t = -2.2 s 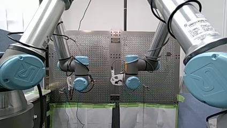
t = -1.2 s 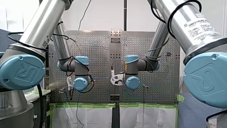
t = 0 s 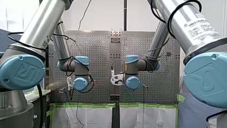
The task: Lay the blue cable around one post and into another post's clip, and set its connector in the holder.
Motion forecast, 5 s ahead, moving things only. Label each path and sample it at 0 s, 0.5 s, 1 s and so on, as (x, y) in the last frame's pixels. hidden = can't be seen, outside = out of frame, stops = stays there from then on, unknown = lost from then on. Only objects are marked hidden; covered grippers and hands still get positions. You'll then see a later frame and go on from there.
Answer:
robot's left gripper: (89, 78) (89, 78) (89, 78) (89, 78) (89, 78) (89, 78) (89, 78) (89, 78) (89, 78) (89, 78) (91, 82)

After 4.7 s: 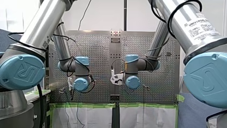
blue cable: (78, 104) (80, 106) (80, 107) (78, 106) (77, 103) (75, 100) (74, 96) (71, 88) (67, 80) (66, 75) (66, 72)
robot's left gripper: (90, 78) (91, 84) (91, 84) (91, 84) (91, 75) (87, 69) (83, 63) (74, 54) (68, 46) (67, 32) (67, 30)
robot's right gripper: (123, 75) (123, 75) (119, 78) (119, 92) (120, 90) (121, 79) (117, 64) (116, 49) (113, 40) (110, 33) (108, 29)

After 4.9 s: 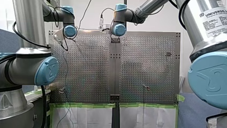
blue cable: (67, 72) (63, 69) (59, 71) (58, 73) (59, 74) (61, 74) (62, 75) (64, 75) (66, 75) (67, 75) (69, 74)
robot's left gripper: (67, 30) (64, 26) (60, 31) (60, 36) (62, 37) (64, 40) (65, 43) (66, 44) (67, 47) (68, 50) (70, 50)
robot's right gripper: (109, 29) (107, 28) (104, 30) (104, 30) (104, 33) (107, 34) (110, 37) (111, 42) (113, 49) (115, 55) (118, 62)

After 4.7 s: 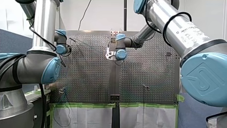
blue cable: (68, 75) (70, 74) (71, 72) (74, 71) (79, 68) (84, 66) (88, 63) (92, 64) (95, 66) (97, 69) (96, 70)
robot's left gripper: (69, 49) (68, 51) (69, 53) (70, 56) stops
robot's right gripper: (116, 57) (120, 64) (127, 69) (136, 74) (146, 79) (158, 85) (167, 88) (173, 91) (183, 100) (186, 110) (182, 107)

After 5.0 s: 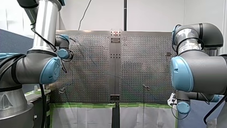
robot's left gripper: (71, 56) (72, 56) (76, 59) (77, 57) (75, 58) (74, 56) (72, 53) (66, 44) (66, 34) (71, 33) (71, 28)
robot's right gripper: (182, 107) (174, 98) (173, 87) (173, 87) (173, 87) (172, 87) stops

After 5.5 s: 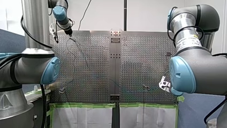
robot's left gripper: (70, 33) (70, 33) (67, 34) (67, 34) (67, 35) (68, 35) (76, 36) (82, 49) (90, 61) (98, 60) (108, 62)

